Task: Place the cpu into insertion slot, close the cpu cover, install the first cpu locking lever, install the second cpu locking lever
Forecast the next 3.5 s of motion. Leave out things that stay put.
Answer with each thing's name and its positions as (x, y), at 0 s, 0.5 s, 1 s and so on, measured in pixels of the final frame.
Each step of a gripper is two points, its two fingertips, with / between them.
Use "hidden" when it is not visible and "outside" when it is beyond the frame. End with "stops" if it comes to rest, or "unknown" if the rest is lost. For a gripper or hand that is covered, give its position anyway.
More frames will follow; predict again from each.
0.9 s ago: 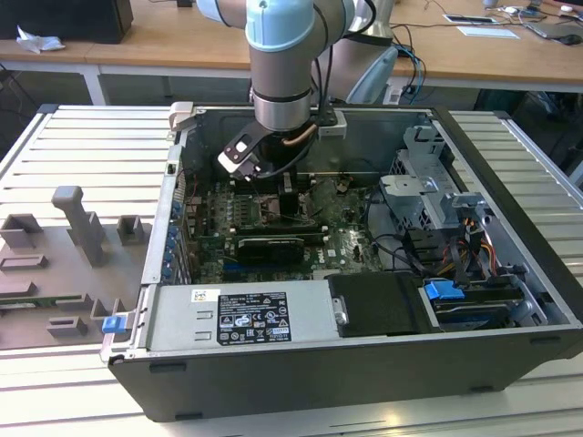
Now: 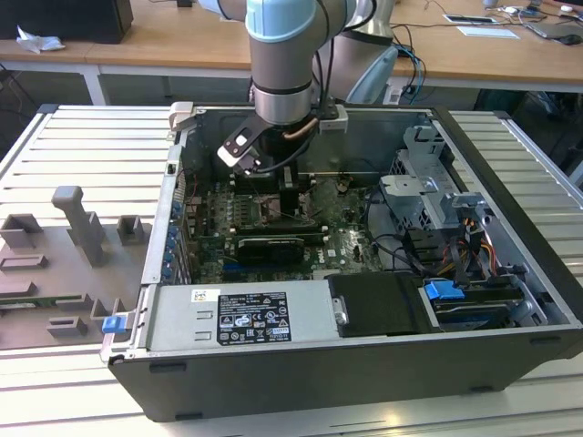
gripper: (288, 217)/(285, 194) (287, 212)/(286, 200) (286, 205)/(286, 204) (287, 204)/(287, 204) stops

